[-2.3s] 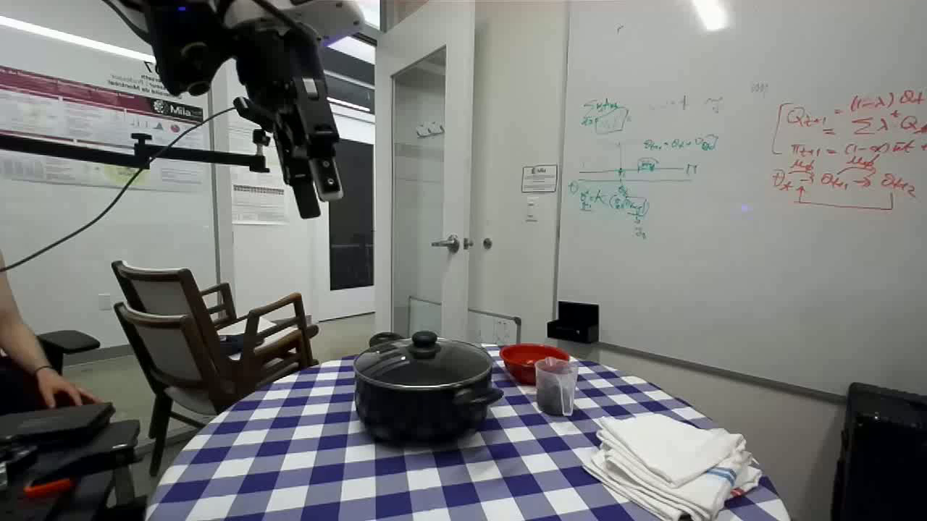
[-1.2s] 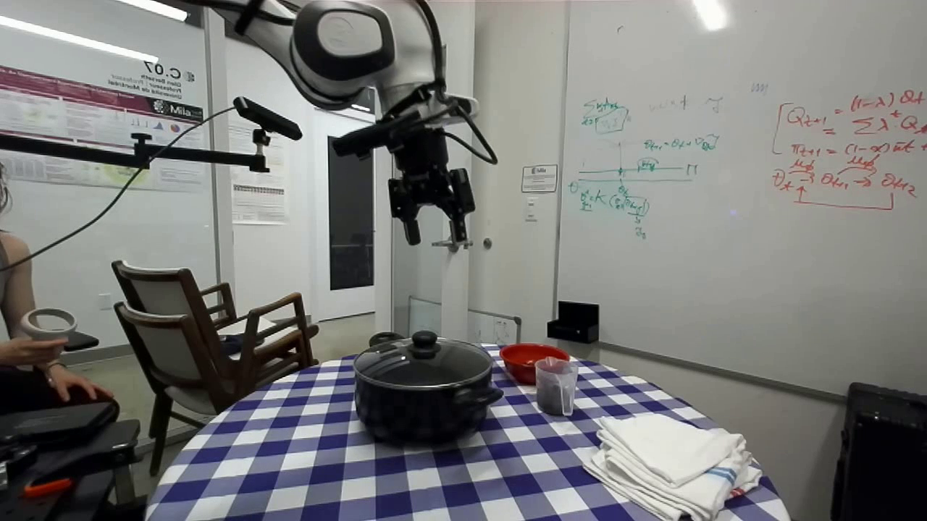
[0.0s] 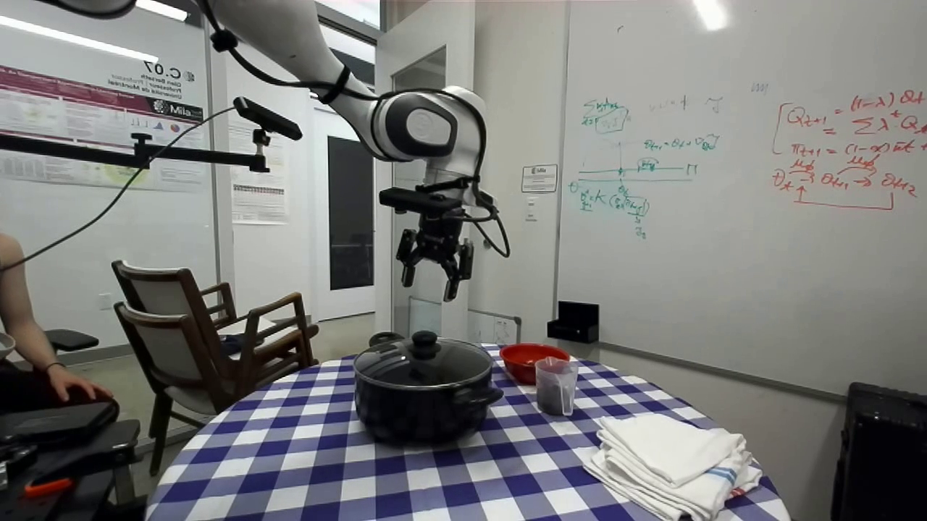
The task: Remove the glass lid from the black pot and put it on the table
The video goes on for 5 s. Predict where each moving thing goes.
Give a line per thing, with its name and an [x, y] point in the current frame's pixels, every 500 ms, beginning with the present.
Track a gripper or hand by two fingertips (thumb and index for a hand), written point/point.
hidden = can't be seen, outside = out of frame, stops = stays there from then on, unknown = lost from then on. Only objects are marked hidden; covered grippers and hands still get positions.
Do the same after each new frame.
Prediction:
white VR controller: [1, 350] hidden hidden hidden [3, 384] [6, 387] [7, 386] [7, 386] [7, 387] [8, 387] [11, 366]
hand on the left: outside outside outside outside outside [3, 386]/[16, 394] [4, 384]/[19, 393] [4, 384]/[20, 393] [4, 386]/[20, 395] [5, 385]/[21, 395] [9, 362]/[26, 371]
hand on the right: [67, 401]/[96, 398] [74, 395]/[102, 391] [80, 389]/[107, 385] stops
gripper: [446, 303]/[408, 290] [448, 317]/[410, 311] [450, 323]/[413, 318] [447, 322]/[411, 316] [442, 335]/[406, 329] [443, 346]/[406, 341] [448, 343]/[410, 338] [448, 342]/[411, 337] [447, 346]/[410, 340] [440, 346]/[417, 343] [440, 345]/[420, 342]

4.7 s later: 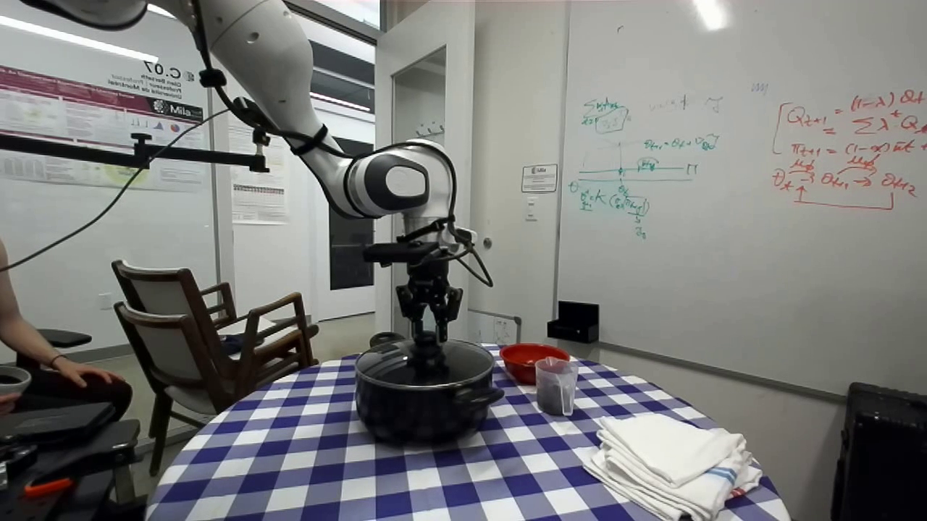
glass lid with black knob: [426, 362] [426, 362] [426, 368] [427, 375] [420, 390] [367, 458] [371, 487] [374, 512] [377, 516] stops
white VR controller: [9, 386] [11, 355] hidden hidden hidden hidden hidden hidden hidden hidden hidden
hand on the left: [6, 385]/[22, 395] [10, 351]/[28, 358] outside outside outside outside outside outside outside outside outside
gripper: [440, 345]/[420, 342] [440, 345]/[420, 342] [465, 299]/[443, 298] [487, 271]/[462, 269] [442, 358]/[420, 348] [393, 431]/[375, 412] [389, 476]/[377, 453] [393, 502]/[383, 478] [396, 515]/[386, 490] [394, 518]/[385, 492] [405, 505]/[388, 469]

